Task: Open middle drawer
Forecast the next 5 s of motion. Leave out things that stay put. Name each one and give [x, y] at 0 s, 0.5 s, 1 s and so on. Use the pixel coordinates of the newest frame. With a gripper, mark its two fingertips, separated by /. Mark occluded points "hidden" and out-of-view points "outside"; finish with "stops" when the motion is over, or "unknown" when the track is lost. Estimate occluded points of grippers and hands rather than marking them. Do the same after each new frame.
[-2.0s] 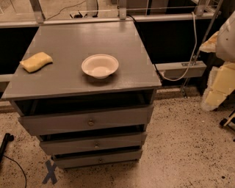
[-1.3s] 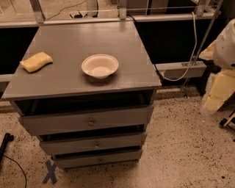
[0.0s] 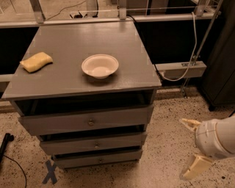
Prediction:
robot gripper: [181, 120]/[183, 178] [175, 126]/[176, 183] [170, 130]/[168, 183] [163, 133]/[159, 181] [152, 135]/[151, 180] [142, 137]/[143, 180] [136, 137]/[139, 178] [134, 135]/[135, 174] [132, 134]/[131, 170] [131, 132]/[130, 167] [129, 130]/[128, 163]

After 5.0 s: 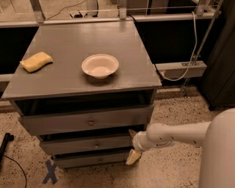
robot gripper: [129, 130]/[128, 163] [127, 130]/[124, 156] [126, 131]/[124, 153] [125, 132]/[124, 153] [125, 132]/[123, 153] [125, 132]/[123, 153] [125, 132]/[123, 153] [125, 132]/[125, 162] [129, 133]/[128, 170] [132, 151]/[132, 178] [133, 156]/[135, 184]

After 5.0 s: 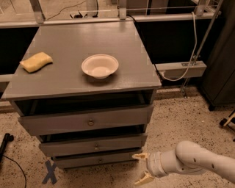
robot gripper: [133, 156]/[135, 184] [135, 147]/[139, 187] [133, 142]/[136, 183] [131, 138]/[133, 177] [131, 133]/[131, 170] [131, 130]/[130, 163] [130, 130]/[128, 158] [130, 132]/[128, 150] [130, 133]/[129, 146] [130, 135]/[129, 147] [129, 138]/[129, 147]

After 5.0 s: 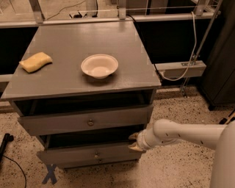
robot gripper: [129, 138]/[129, 147] [129, 144]/[129, 154] [130, 154]/[130, 164] [135, 160]/[140, 185] [136, 162]/[141, 187] [135, 162]/[138, 179] [133, 158]/[134, 161] [132, 156]/[132, 159] [129, 151]/[129, 154] [126, 146]/[126, 149] [123, 143]/[123, 146]

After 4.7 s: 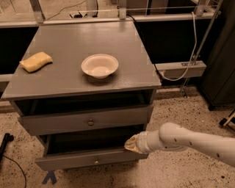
gray wooden drawer with knob: [93, 150] [93, 150] [93, 150] [93, 151] [93, 152] [93, 152] [93, 155] [93, 158] stops
robot gripper: [125, 145]/[125, 147] [122, 142]/[122, 145] [121, 142]/[121, 145] [121, 142]/[121, 145] [120, 143]/[121, 145] [121, 143]/[122, 146] [124, 149]/[125, 151] [128, 155]/[129, 158] [128, 156]/[128, 158] [125, 155]/[125, 158] [121, 154]/[121, 157]

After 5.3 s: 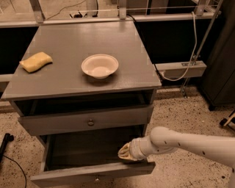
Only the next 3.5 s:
robot gripper: [119, 153]/[119, 156] [119, 153]/[120, 156] [121, 156]/[122, 159] [124, 159]/[125, 163] [127, 163]/[128, 166] [125, 162]/[126, 165] [122, 157]/[123, 159] [131, 151]/[132, 154]

